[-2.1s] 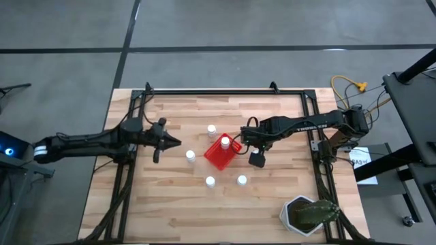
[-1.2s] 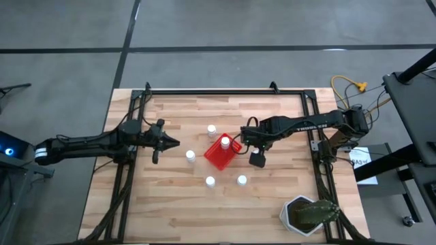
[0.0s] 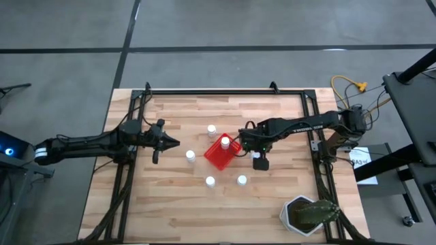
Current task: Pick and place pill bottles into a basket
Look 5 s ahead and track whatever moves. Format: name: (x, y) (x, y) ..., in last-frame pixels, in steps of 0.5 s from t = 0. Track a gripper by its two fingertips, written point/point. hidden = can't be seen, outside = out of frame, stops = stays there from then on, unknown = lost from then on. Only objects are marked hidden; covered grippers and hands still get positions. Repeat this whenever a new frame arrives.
white pill bottle: (255, 156) (255, 156) (255, 156) (255, 156) (255, 156) (255, 156) hidden (235, 145) (234, 142) hidden hidden
robot's right gripper: (256, 162)/(257, 149) (254, 163)/(255, 150) (256, 164)/(257, 151) (255, 164)/(256, 151) (254, 162)/(256, 150) (255, 159)/(255, 153) (245, 154)/(246, 149) (236, 145)/(238, 140) (236, 143)/(238, 138) (231, 141)/(232, 136) (230, 145)/(231, 140)

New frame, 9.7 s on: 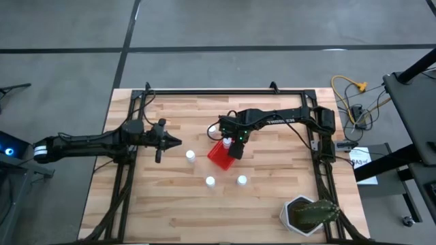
robot's right gripper: (235, 149)/(236, 144) (235, 149)/(236, 144) (234, 150)/(237, 143) (234, 151)/(237, 144) (231, 148)/(233, 141) (227, 148)/(229, 140) (225, 146)/(227, 138) (228, 154)/(230, 146) (231, 167)/(232, 159) (231, 168)/(233, 159) (239, 170)/(240, 162)

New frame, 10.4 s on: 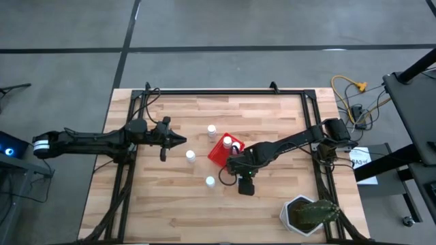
robot's right gripper: (240, 184)/(241, 178) (240, 178)/(240, 172) (231, 159)/(232, 153) (231, 150)/(232, 145) (227, 156)/(228, 151) (229, 157)/(230, 151) stops

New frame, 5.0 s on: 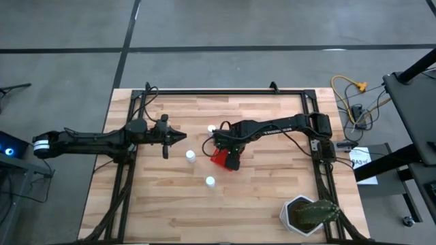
robot's left gripper: (187, 135)/(187, 136) (187, 135)/(187, 136) (187, 135)/(187, 136) (187, 134)/(187, 135) (187, 131)/(187, 132) (187, 131)/(187, 132) (188, 132)/(188, 133) (192, 124)/(193, 128) (196, 123)/(196, 127) stops
robot's right gripper: (230, 158)/(232, 151) (231, 158)/(232, 151) (231, 158)/(233, 151) (230, 151)/(232, 144) (226, 141)/(228, 133) (233, 137)/(235, 131) (245, 131)/(246, 126) (253, 126)/(255, 122) (255, 131)/(255, 130) (262, 135)/(262, 135) (273, 145)/(273, 145)

